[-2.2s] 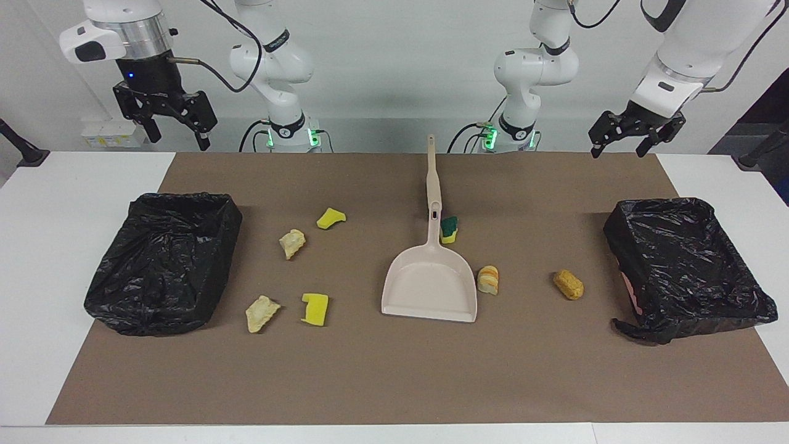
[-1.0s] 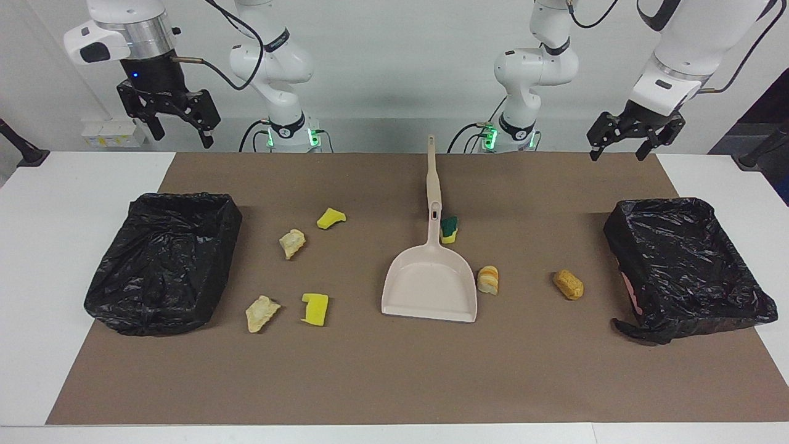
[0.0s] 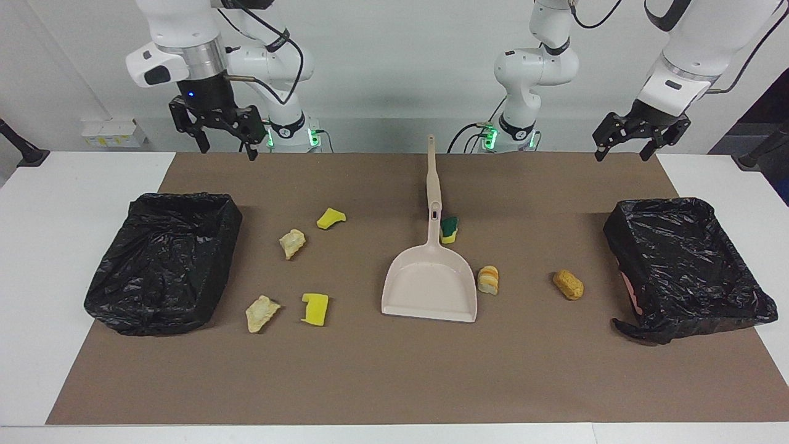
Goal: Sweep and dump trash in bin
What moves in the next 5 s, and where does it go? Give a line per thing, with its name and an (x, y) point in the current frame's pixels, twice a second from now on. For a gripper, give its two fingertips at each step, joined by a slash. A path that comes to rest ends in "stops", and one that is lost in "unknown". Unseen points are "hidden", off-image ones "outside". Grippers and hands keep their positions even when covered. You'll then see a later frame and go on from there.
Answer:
beige hand brush: (433, 180) (433, 180) (433, 180) (433, 180) hidden hidden hidden hidden hidden (475, 179) (515, 196)
robot's left gripper: (601, 158)/(643, 157) (576, 158)/(617, 161) (493, 161)/(531, 167) (468, 149)/(502, 156) (448, 149)/(479, 155) (428, 154)/(456, 160) (420, 159)/(448, 164) (430, 164)/(440, 165) (438, 162)/(445, 162) (457, 154)/(465, 153) (502, 168)/(510, 167)
robot's right gripper: (213, 154)/(257, 161) (300, 196)/(342, 200) (363, 214)/(403, 218) (371, 216)/(410, 220) (405, 234)/(441, 234) (416, 237)/(451, 236) (418, 233)/(451, 233) (420, 233)/(446, 234) (427, 234)/(438, 235) (412, 233)/(424, 231) (376, 238)/(385, 231)

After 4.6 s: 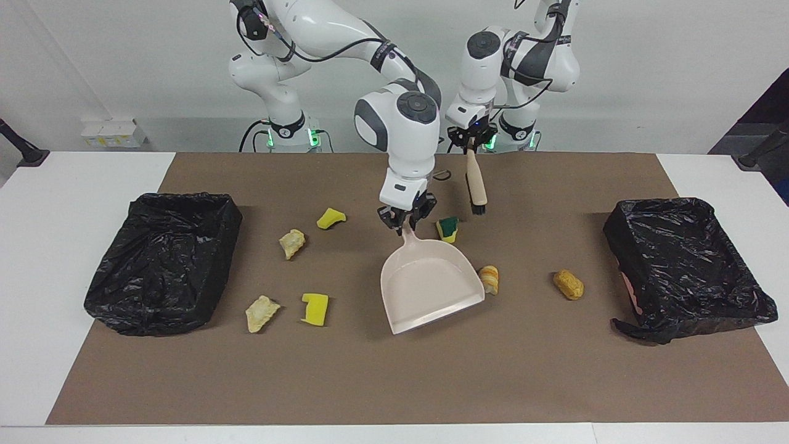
beige dustpan: (427, 279) (413, 272) (397, 266) (381, 259) (382, 249) (383, 241) (388, 242) stops
beige hand brush: (475, 179) (525, 200) (593, 235) (600, 266) (549, 264) (491, 257) (438, 236) (443, 225) (473, 208) (446, 207) (417, 212)
green and yellow sponge: (448, 229) (448, 229) (448, 229) (448, 229) (448, 229) (446, 228) (442, 224) (439, 221) (437, 221) (429, 223) (407, 228)
striped bread piece: (488, 280) (488, 280) (488, 280) (488, 280) (481, 279) (456, 274) (398, 257) (384, 252) stops
golden brown nugget: (568, 284) (568, 284) (568, 284) (568, 284) (525, 280) (473, 271) (415, 251) (402, 243) stops
robot's left gripper: (463, 153)/(471, 153) (512, 174)/(520, 172) (573, 207)/(582, 205) (586, 237)/(596, 236) (545, 239)/(554, 240) (485, 232)/(493, 232) (425, 205)/(433, 206) (431, 199)/(440, 198) (458, 178)/(465, 176) (434, 187)/(442, 186) (403, 187)/(411, 187)
robot's right gripper: (401, 233)/(412, 230) (372, 239)/(381, 232) (352, 240)/(358, 231) (337, 242)/(341, 232) (335, 231)/(338, 221) (343, 226)/(345, 217) (349, 231)/(351, 221) stops

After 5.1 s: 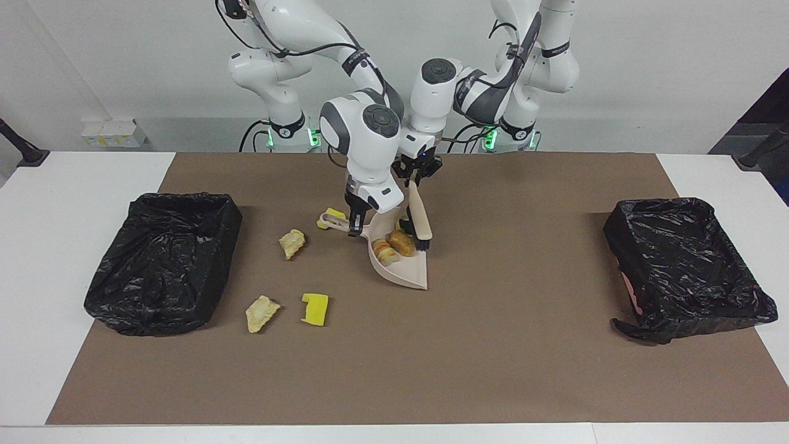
beige dustpan: (392, 244) (390, 245) (383, 248) (338, 243) (259, 236) (187, 232) (145, 227) (125, 222) (122, 217) (115, 213) (163, 236)
beige hand brush: (418, 211) (481, 213) (473, 196) (431, 188) (421, 187) stops
green and yellow sponge: (407, 228) (406, 229) (401, 231) (361, 224) (289, 219) (222, 216) (178, 214) (171, 212) (200, 216) (199, 223) hidden
striped bread piece: (386, 252) (383, 253) (375, 255) (330, 252) (248, 246) (173, 238) (134, 232) (136, 234) (172, 248) (167, 249) hidden
golden brown nugget: (402, 243) (400, 244) (394, 245) (350, 240) (272, 234) (199, 229) (163, 227) (166, 227) (205, 231) (208, 222) hidden
robot's left gripper: (407, 186)/(415, 186) (459, 186)/(467, 184) (458, 171)/(466, 168) (416, 164)/(424, 163) (409, 168)/(417, 167) (410, 172)/(435, 168) (460, 193)/(489, 183) (539, 218)/(574, 212) (598, 179)/(641, 181) (608, 175)/(651, 175) (608, 175)/(651, 175)
robot's right gripper: (352, 235)/(353, 226) (349, 237)/(351, 227) (340, 239)/(342, 229) (288, 235)/(291, 225) (203, 225)/(209, 214) (126, 212)/(135, 202) (76, 198)/(86, 189) (66, 188)/(75, 178) (61, 178)/(71, 167) (55, 172)/(65, 162) (103, 190)/(115, 181)

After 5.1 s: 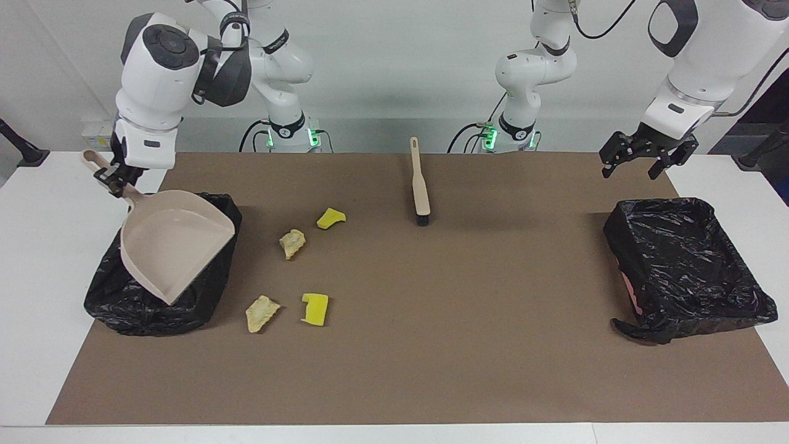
beige dustpan: (170, 239) (259, 267) (344, 282) (388, 287) (423, 290) (437, 293) stops
robot's right gripper: (114, 193)/(126, 185) (215, 217)/(227, 211) (316, 227)/(330, 224) (384, 234)/(397, 233) (415, 240)/(427, 240) (428, 243)/(440, 243) (424, 245)/(436, 244) (422, 246)/(434, 245) (405, 249)/(434, 249) (398, 232)/(435, 232) (402, 193)/(436, 194)

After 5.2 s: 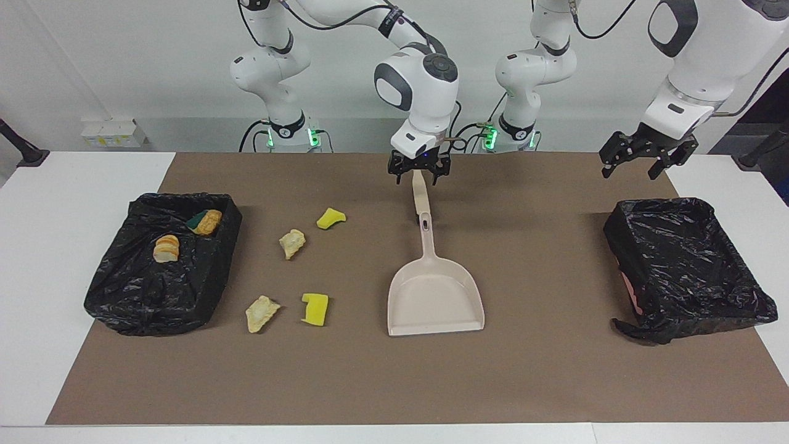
beige hand brush: (420, 187) (420, 187) (420, 187) (420, 187) (420, 187) (418, 186) (393, 178) (338, 176) (287, 184) (264, 211) (251, 246)
robot's left gripper: (608, 175)/(651, 175) (608, 175)/(651, 175) (608, 175)/(651, 175) (604, 174)/(647, 175) (582, 193)/(626, 197) (526, 239)/(566, 246) (516, 247)/(555, 253) (494, 251)/(532, 256) (459, 248)/(494, 252) (449, 244)/(484, 247) (425, 233)/(460, 234)
robot's right gripper: (400, 183)/(432, 184) (402, 165)/(432, 164) (404, 159)/(431, 159) (402, 156)/(427, 156) (408, 156)/(424, 156) (412, 156)/(420, 156) (393, 143)/(401, 144) (357, 140)/(366, 142) (306, 144)/(314, 147) (285, 164)/(293, 168) (266, 207)/(276, 209)

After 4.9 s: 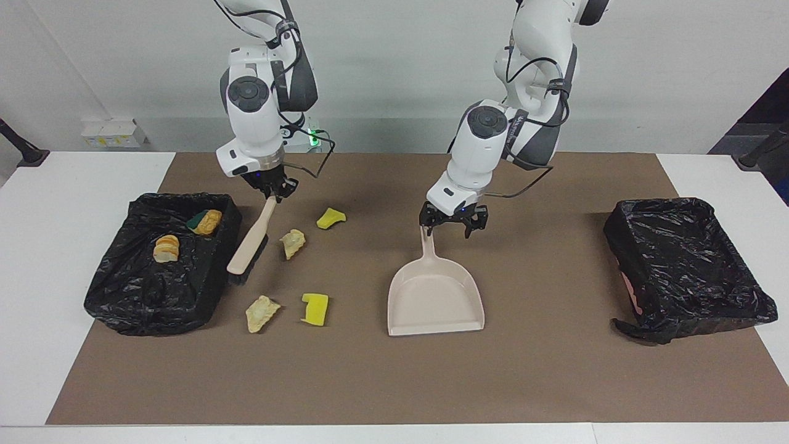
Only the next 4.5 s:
beige dustpan: (435, 291) (435, 291) (435, 291) (435, 291) (444, 295) (464, 299) (489, 294) (485, 276) (471, 256) (464, 251)
beige hand brush: (253, 238) (253, 272) (277, 279) (321, 269) (311, 255) (293, 236) (280, 214) (286, 212) (295, 237) (305, 229)
large pale crust scrap: (261, 313) (263, 313) (280, 310) (322, 302) stops
small pale crust scrap: (292, 243) (292, 243) (292, 243) (292, 243) (292, 243) (292, 243) (292, 243) (296, 247) (306, 260) (309, 263)
yellow sponge piece: (314, 308) (314, 308) (321, 308) (345, 305) stops
robot's left gripper: (430, 234)/(464, 236) (422, 233)/(456, 233) (414, 234)/(445, 235) (418, 245)/(441, 244) (425, 248)/(436, 248) (458, 252)/(470, 253) (506, 247)/(518, 251) (523, 235)/(531, 244) (517, 231)/(522, 241) (509, 228)/(514, 237)
robot's right gripper: (270, 199)/(279, 202) (263, 234)/(272, 236) (280, 235)/(290, 237) (319, 227)/(329, 227) (313, 217)/(323, 217) (295, 194)/(305, 195) (295, 170)/(303, 174) (303, 174)/(311, 177) (313, 197)/(321, 200) (326, 193)/(335, 196)

